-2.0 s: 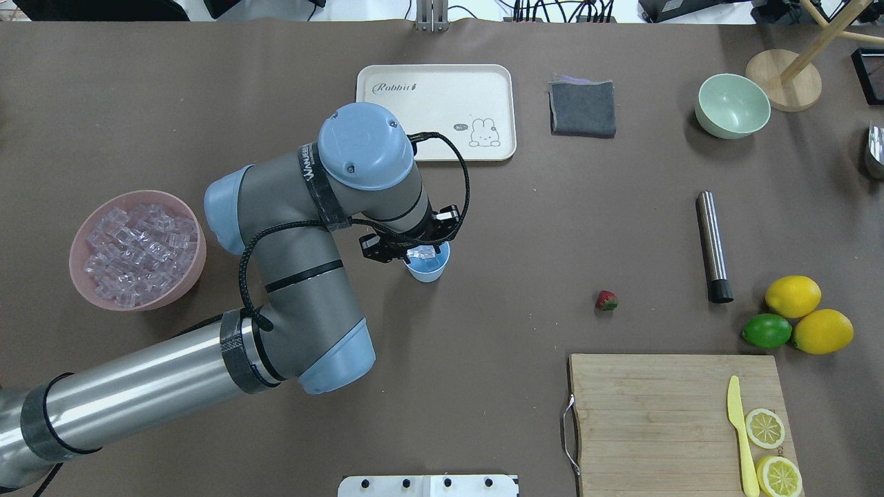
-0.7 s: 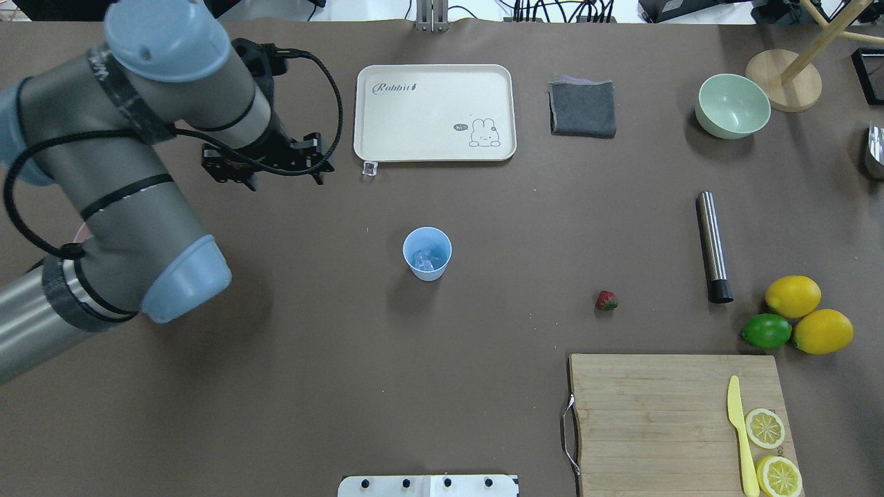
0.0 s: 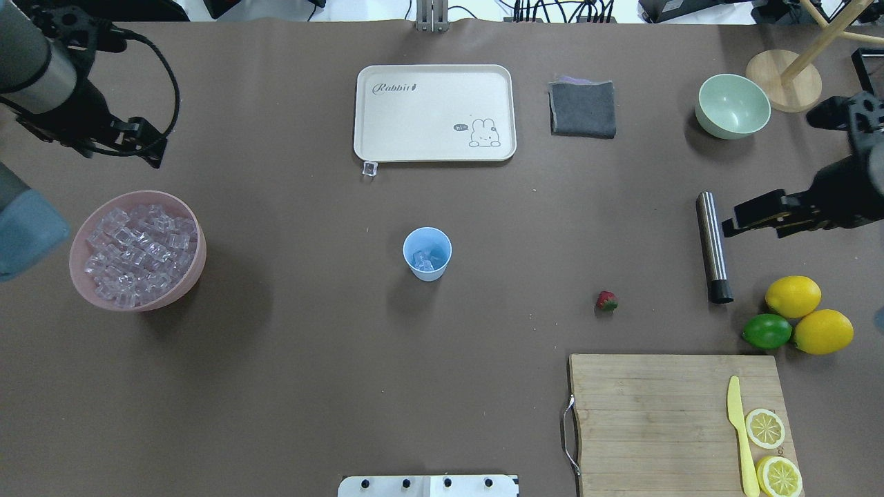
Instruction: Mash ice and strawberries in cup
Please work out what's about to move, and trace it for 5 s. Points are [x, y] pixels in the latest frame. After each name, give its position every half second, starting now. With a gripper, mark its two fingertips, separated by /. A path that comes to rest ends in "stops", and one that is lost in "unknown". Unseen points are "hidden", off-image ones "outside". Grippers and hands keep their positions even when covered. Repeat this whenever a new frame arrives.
red strawberry: [606, 301] [606, 301] hidden hidden hidden hidden hidden hidden hidden [435, 257] [436, 255]
robot's left gripper: [96, 152]/[159, 162] [13, 142]/[77, 157] [5, 146]/[69, 160] [6, 148]/[70, 161] stops
robot's right gripper: [734, 229]/[784, 229] [622, 279]/[673, 277] [585, 306]/[634, 299] [588, 308]/[633, 301] [588, 304]/[625, 299] [592, 295]/[609, 292] [536, 268]/[554, 266] [448, 246]/[468, 245] [422, 243]/[441, 242] [409, 246]/[441, 247] [419, 225]/[475, 229]

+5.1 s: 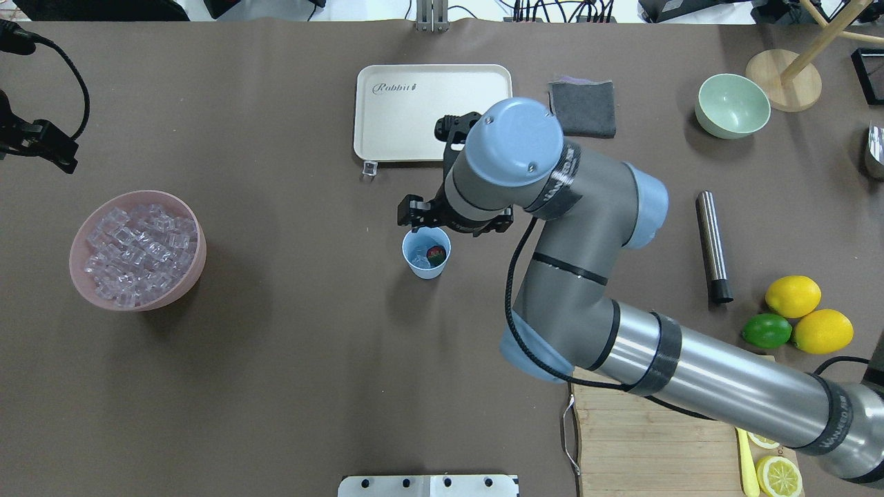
robot's left gripper: outside/[63, 166] outside/[8, 164] outside outside outside outside outside stops
robot's right gripper: [448, 215]/[504, 218] [607, 191]/[661, 188] [765, 195]/[813, 183] outside outside [771, 216]/[820, 210] [717, 211]/[754, 209] [705, 216]/[738, 214] [696, 218]/[729, 217] [700, 218]/[716, 217] [697, 215]/[711, 215]

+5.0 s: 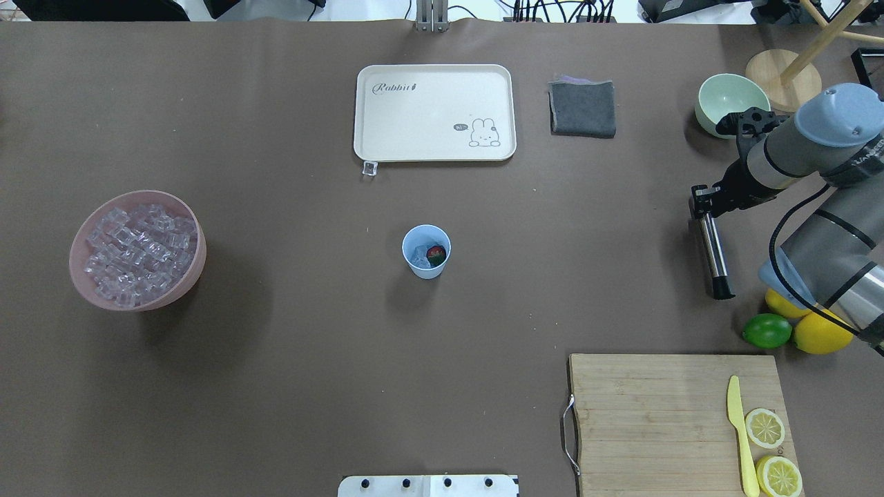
steel muddler with black tip: [713, 243] [708, 226] [615, 198] [552, 194] [468, 197] [444, 193] [435, 182] [427, 170] [422, 180] [421, 191] [420, 196]
robot's right gripper: [696, 215]/[711, 214] [686, 181]/[700, 180] [605, 158]/[620, 157] [503, 161]/[520, 159] [441, 160]/[461, 158] [430, 155]/[448, 153] [418, 135]/[437, 132] [413, 139]/[431, 135] [408, 156]/[427, 152] [411, 162]/[429, 158] [411, 168]/[428, 164]

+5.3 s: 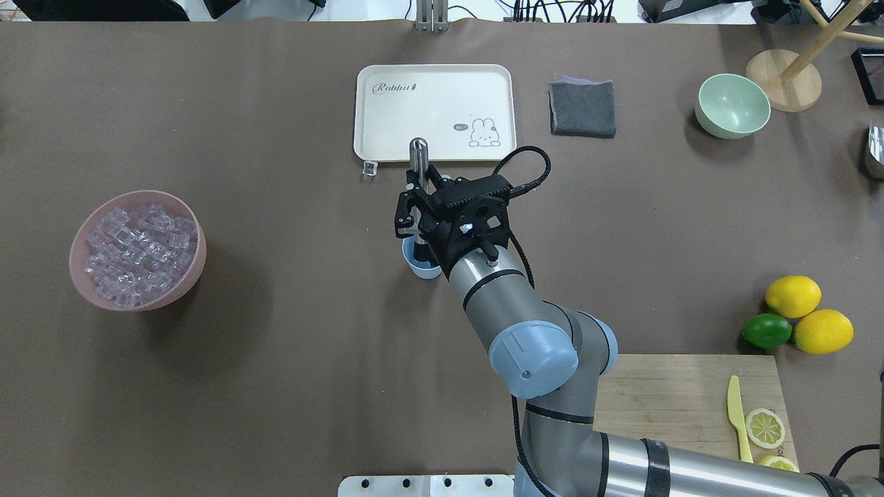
steel muddler with black tip: [420, 199] [413, 184] [409, 171] [417, 179] [422, 192] [421, 198] [466, 195] [544, 190] [622, 184] [700, 218] [720, 230]
robot's right gripper: [409, 173]/[426, 168] [403, 169]/[421, 164] [394, 140]/[414, 135] [405, 150]/[424, 145] [409, 166]/[427, 161] [409, 174]/[426, 169] [399, 153]/[419, 147] [484, 134]/[502, 128] [601, 143]/[616, 141] [686, 186]/[700, 185] [702, 204]/[716, 203]

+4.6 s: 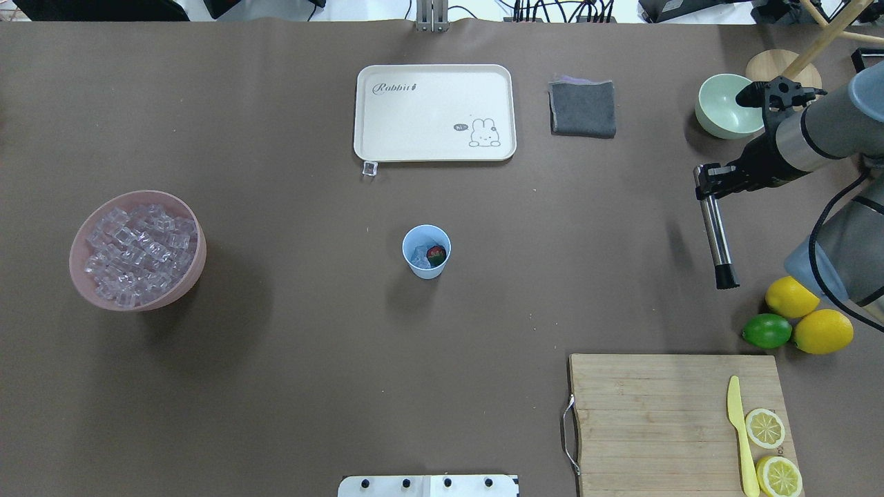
steel muddler with black tip: [716, 226] [721, 232] [728, 239] [722, 242] stops
robot's right gripper: [694, 192]/[709, 192] [704, 206]/[718, 206] [711, 214]/[724, 214] [704, 212]/[731, 212] [741, 176]/[786, 180] [855, 148]/outside outside outside outside outside outside

